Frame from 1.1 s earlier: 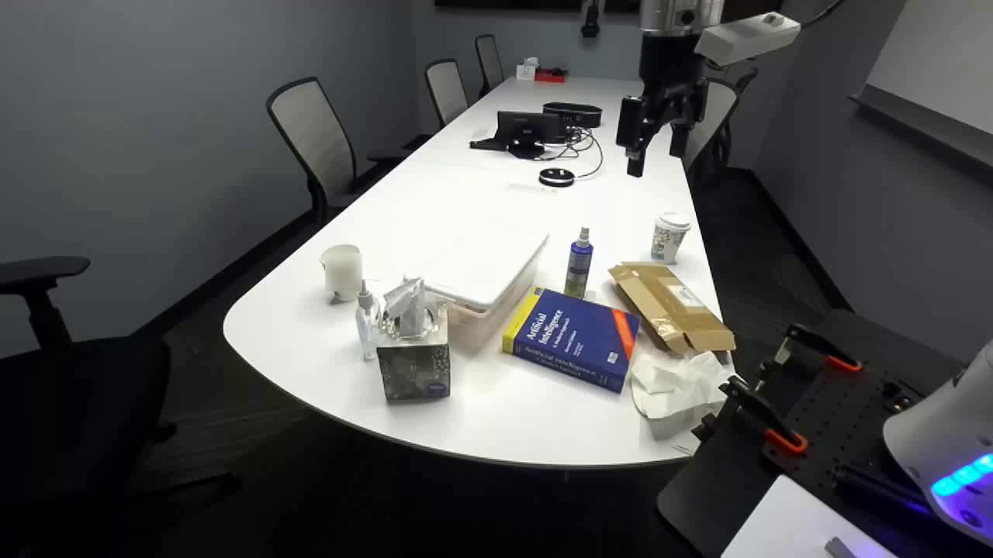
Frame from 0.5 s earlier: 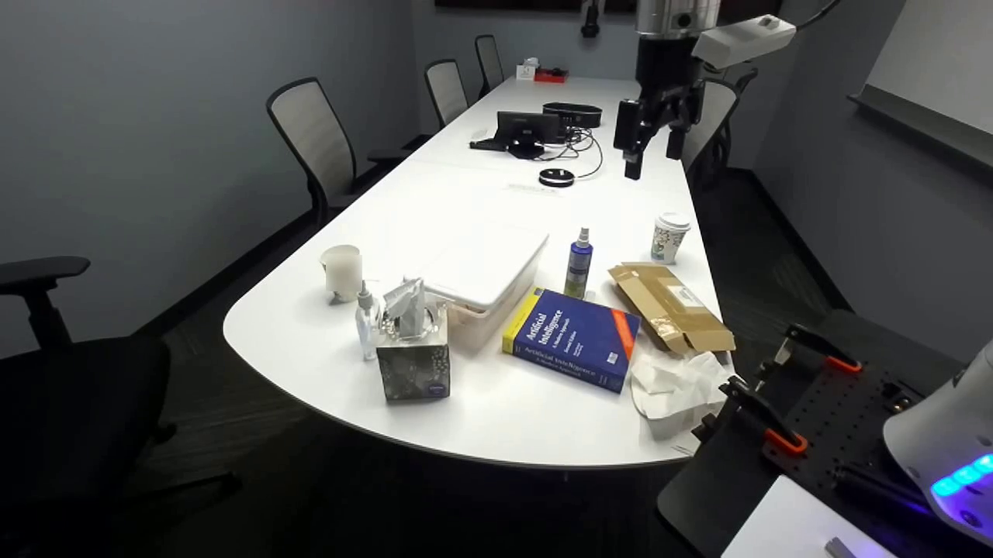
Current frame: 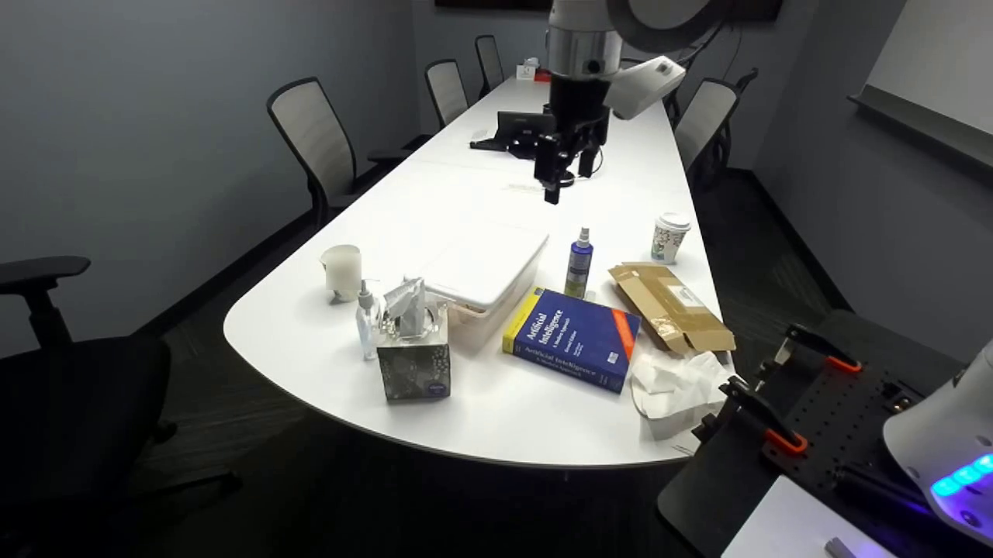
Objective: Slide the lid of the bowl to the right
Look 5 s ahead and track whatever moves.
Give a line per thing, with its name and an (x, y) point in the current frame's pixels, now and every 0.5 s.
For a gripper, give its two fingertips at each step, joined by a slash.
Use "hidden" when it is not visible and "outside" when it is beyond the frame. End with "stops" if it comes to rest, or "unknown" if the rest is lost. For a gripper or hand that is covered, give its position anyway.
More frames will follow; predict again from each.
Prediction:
white rectangular lid: (476, 259) (476, 259) (477, 259) (479, 258) (484, 255) (493, 246) (502, 238) (509, 233) stops
gripper: (580, 177)/(550, 201) (508, 227)/(482, 256) (486, 257)/(462, 287) (484, 265)/(461, 296) (485, 267)/(463, 297) (494, 257)/(472, 286) (505, 252)/(482, 280) (516, 247)/(492, 272) (514, 247)/(490, 273) (496, 249)/(470, 271) (478, 213)/(449, 233)

